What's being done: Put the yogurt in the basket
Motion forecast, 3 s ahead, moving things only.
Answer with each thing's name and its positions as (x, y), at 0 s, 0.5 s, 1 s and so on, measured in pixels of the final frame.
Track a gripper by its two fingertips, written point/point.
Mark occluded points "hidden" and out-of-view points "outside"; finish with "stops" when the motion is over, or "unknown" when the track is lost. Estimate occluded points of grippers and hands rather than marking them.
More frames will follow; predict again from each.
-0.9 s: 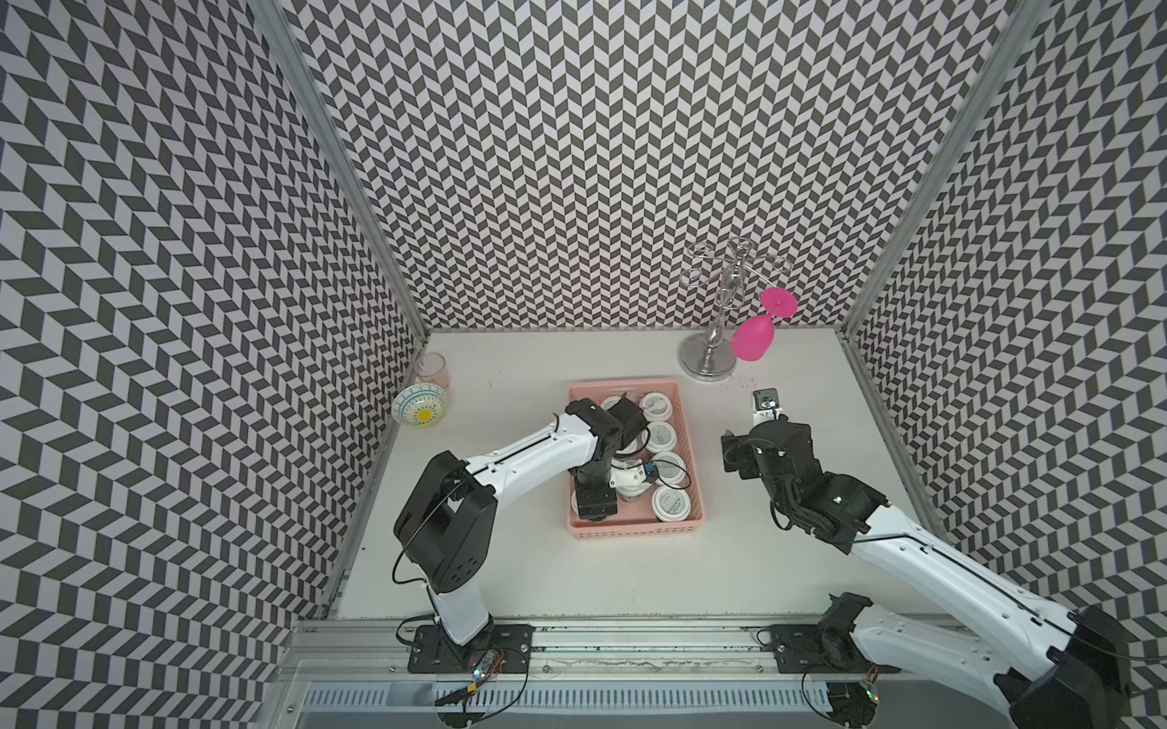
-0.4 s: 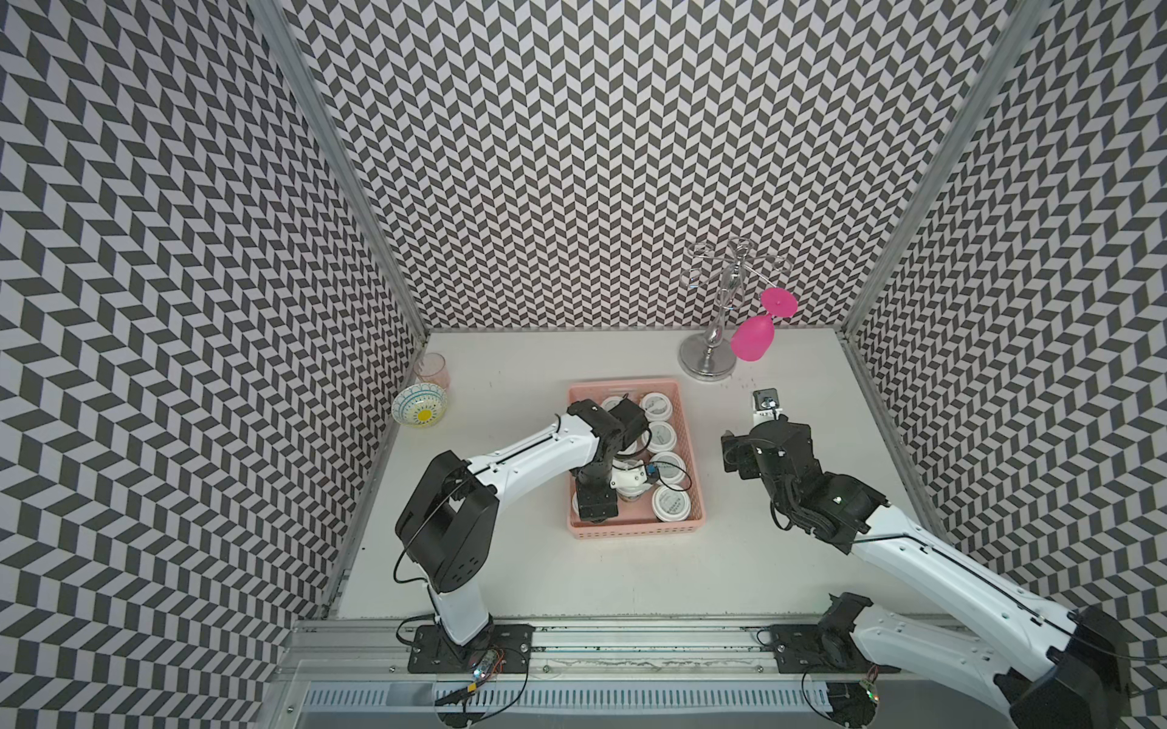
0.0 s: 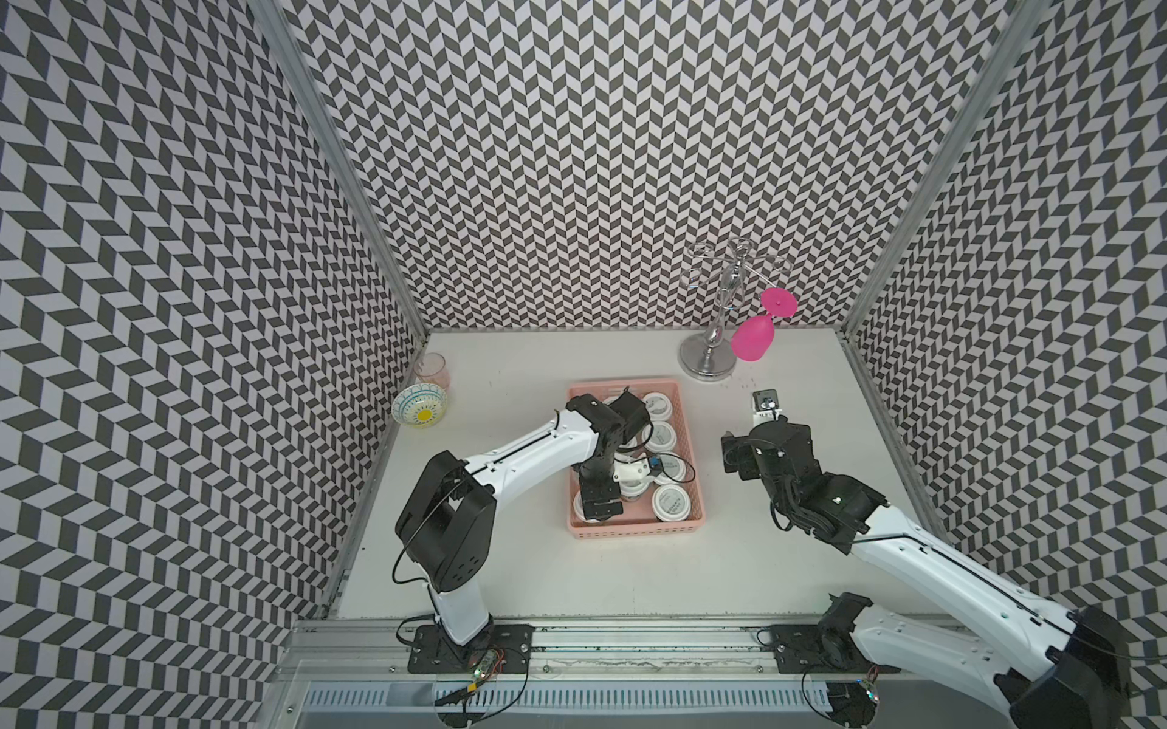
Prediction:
robot's left gripper: (595, 473)/(603, 519) (603, 437)/(613, 487) (554, 384)/(582, 423) (510, 386)/(549, 406) (500, 396)/(542, 408) (493, 413)/(536, 422) (463, 425)/(509, 420)
robot's right gripper: (728, 434)/(781, 426) (728, 434)/(781, 427) (727, 435)/(780, 428) (743, 427)/(797, 424) (770, 416)/(825, 423) (789, 421)/(841, 436) (793, 418)/(843, 435)

